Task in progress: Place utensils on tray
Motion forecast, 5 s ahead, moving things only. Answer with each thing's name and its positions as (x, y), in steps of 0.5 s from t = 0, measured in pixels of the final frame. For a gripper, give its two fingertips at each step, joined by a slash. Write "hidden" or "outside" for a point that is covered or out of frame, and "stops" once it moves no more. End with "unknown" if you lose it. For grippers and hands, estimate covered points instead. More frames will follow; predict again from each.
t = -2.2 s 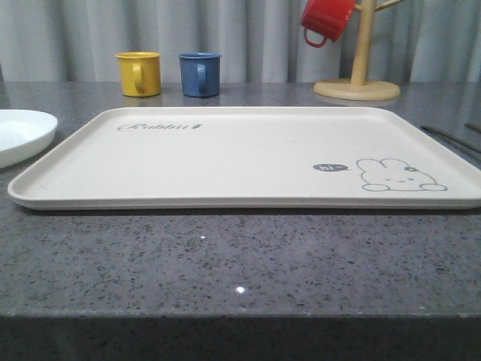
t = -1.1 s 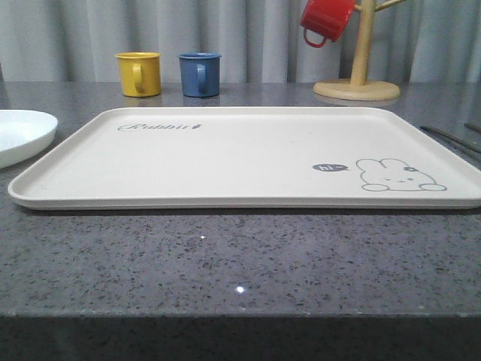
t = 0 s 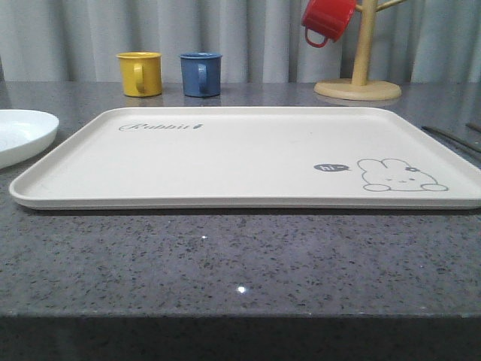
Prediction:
white plate: (18, 137) (18, 137) (18, 137) (18, 137) (18, 137) (13, 137) (9, 92) (114, 65) (152, 100) (161, 145) (162, 147)
left gripper: outside outside outside outside outside (2, 169)/(0, 140) (0, 102)/(0, 88) (146, 68)/(135, 55) (204, 103)/(182, 91) (222, 154)/(192, 142) (179, 39)/(163, 40)

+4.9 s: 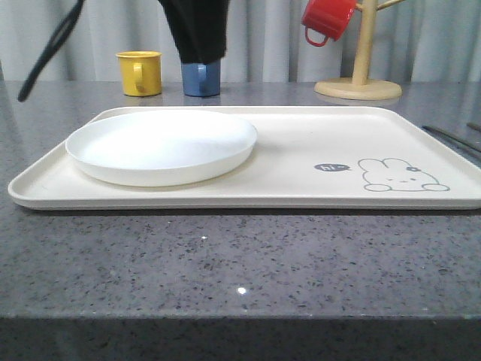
metal fork: (457, 141) (457, 141) (457, 141) (457, 141) (457, 141) (457, 141) (457, 141) (457, 141) (450, 124) (436, 89) (397, 74)
right gripper: outside outside outside outside outside outside outside outside (454, 130)/(466, 131) (423, 92)/(435, 94) (375, 76)/(386, 77)

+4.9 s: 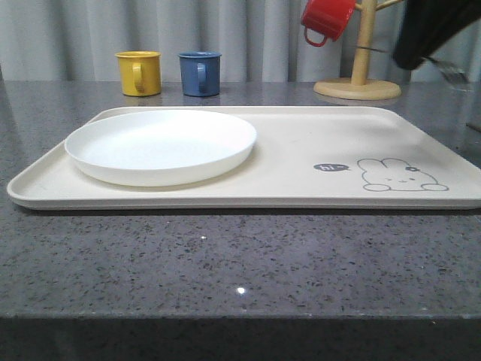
metal fork: (425, 63) (318, 104) (296, 139) (298, 153) stops
metal chopsticks: (475, 128) (475, 128) (475, 128) (475, 128) (475, 128) (475, 128) (476, 128) (479, 126) (479, 69) (408, 92) (366, 138)
right gripper: (401, 65)/(412, 67) (303, 106)/(314, 107) (284, 138)/(294, 138) (275, 152)/(304, 151) (312, 87)/(356, 90) outside outside outside outside (382, 108)/(398, 110) (361, 144)/(376, 145)

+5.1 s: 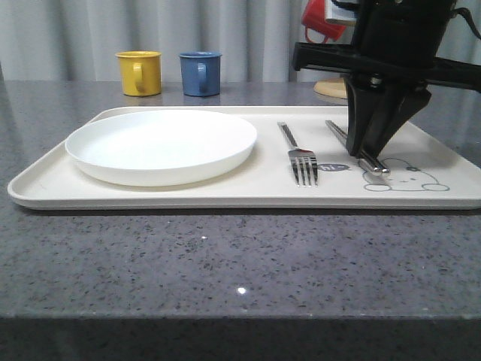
metal spoon: hidden hidden hidden hidden hidden hidden hidden (449, 79) (427, 141) (428, 163) (423, 163)
right gripper: (354, 155)/(369, 156) (349, 160)/(374, 163) (420, 67)/(455, 66) outside outside outside outside (426, 72)/(438, 74) (403, 131)/(414, 133) (405, 153)/(416, 156) outside

